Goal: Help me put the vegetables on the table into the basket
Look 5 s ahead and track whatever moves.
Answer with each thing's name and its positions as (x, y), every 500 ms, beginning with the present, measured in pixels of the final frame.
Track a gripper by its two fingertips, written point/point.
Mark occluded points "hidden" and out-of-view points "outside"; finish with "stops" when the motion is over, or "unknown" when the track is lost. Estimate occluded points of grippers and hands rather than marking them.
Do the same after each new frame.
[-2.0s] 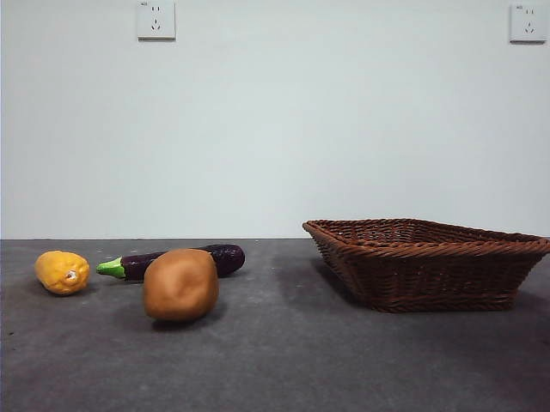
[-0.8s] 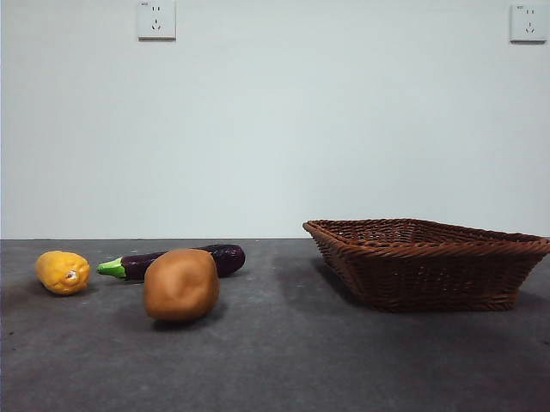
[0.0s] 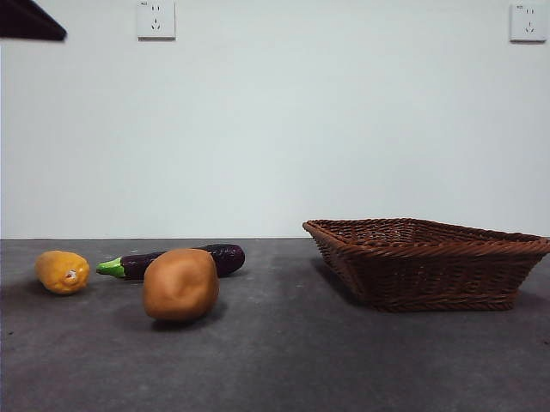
brown wicker basket: (427, 264) (427, 264) (427, 264) (427, 264) (426, 263) (429, 226) (443, 110) (423, 22) (394, 3) (390, 3) (397, 72)
small yellow squash: (62, 272) (62, 272) (62, 272) (62, 272) (62, 272) (62, 272) (62, 272) (62, 272) (59, 272) (48, 275) (131, 85)
left gripper: (64, 39)/(66, 33) (105, 114)/(109, 108) (116, 129)/(120, 122) (115, 131)/(120, 124) (112, 137)/(116, 130) (110, 142)/(115, 134) (86, 158)/(102, 150) (8, 202)/(63, 194) (17, 278)/(84, 268) (34, 273)/(75, 276) (117, 85)/(162, 82)
right gripper: outside (539, 36)/(542, 40) (484, 51)/(501, 62) (440, 184)/(516, 211) (433, 241)/(492, 253) (472, 210)/(480, 210) (493, 110)/(501, 110) outside outside outside (447, 64)/(455, 64)

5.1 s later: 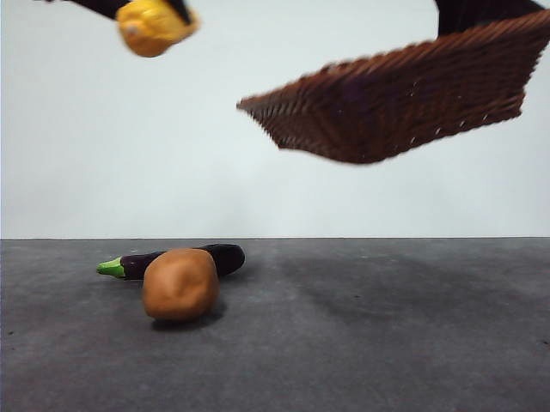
brown wicker basket: (400, 93) (340, 112) (359, 117) (413, 130) (457, 141) (458, 134) (433, 125) (386, 109) (384, 110) (398, 117) (430, 126)
brown potato: (180, 285) (180, 285) (180, 285) (180, 285) (180, 285) (176, 264) (244, 121) (327, 36) (362, 66) (393, 96) (418, 111)
left gripper: (142, 28)/(189, 23) (234, 137)/(271, 119) (181, 93)/(243, 51) (107, 109)/(167, 90) (142, 258)/(230, 255) (152, 265)/(223, 269) (221, 134)/(283, 121) (296, 59)/(372, 35) (282, 48)/(373, 28) (254, 21)/(353, 2) (161, 151)/(200, 156)
right gripper: (447, 64)/(455, 64) (381, 82)/(389, 82) (396, 88)/(405, 88) (454, 100)/(463, 100) (515, 110)/(523, 110) (519, 105)/(526, 105) (486, 96)/(494, 96) (428, 79)/(436, 79) (423, 79)/(432, 79) (438, 87)/(447, 87) (468, 98)/(477, 98)

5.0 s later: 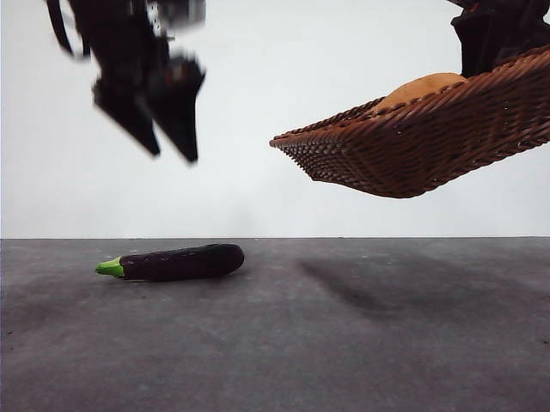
brown wicker basket: (431, 126) (432, 126) (432, 126) (432, 126) (433, 125) (433, 124) (427, 124) (394, 117) (383, 127) (400, 192) (424, 260)
small yellow squash: hidden hidden hidden hidden hidden hidden hidden hidden hidden (329, 193) (357, 250)
brown potato: (419, 112) (420, 112) (420, 112) (421, 112) (427, 108) (431, 106) (424, 107) (394, 98) (380, 107) (382, 190) (397, 257)
purple eggplant: (174, 264) (175, 265) (177, 268) (178, 272) (177, 272) (179, 234) (213, 94) (314, 3) hidden hidden hidden
left gripper: (157, 156)/(193, 163) (167, 243)/(198, 257) (180, 220)/(201, 229) (182, 165)/(196, 167) (170, 188)/(204, 186) (173, 235)/(207, 246) (201, 99)/(231, 108) (300, 30)/(337, 3) (313, 66)/(357, 0) outside outside
right gripper: (469, 99)/(478, 99) (470, 100)/(479, 100) (470, 100)/(479, 100) (471, 99)/(479, 99) (473, 97)/(482, 97) (475, 97)/(484, 97) (468, 96)/(476, 96) (435, 85)/(444, 85) (421, 93)/(429, 93) (437, 171)/(445, 171) (467, 249)/(474, 249)

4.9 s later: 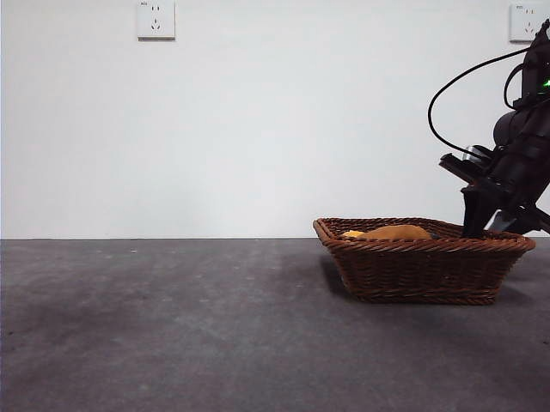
right gripper: (467, 249)/(474, 249) outside outside outside outside outside (529, 37)/(535, 38) (514, 26)/(519, 27) outside outside outside

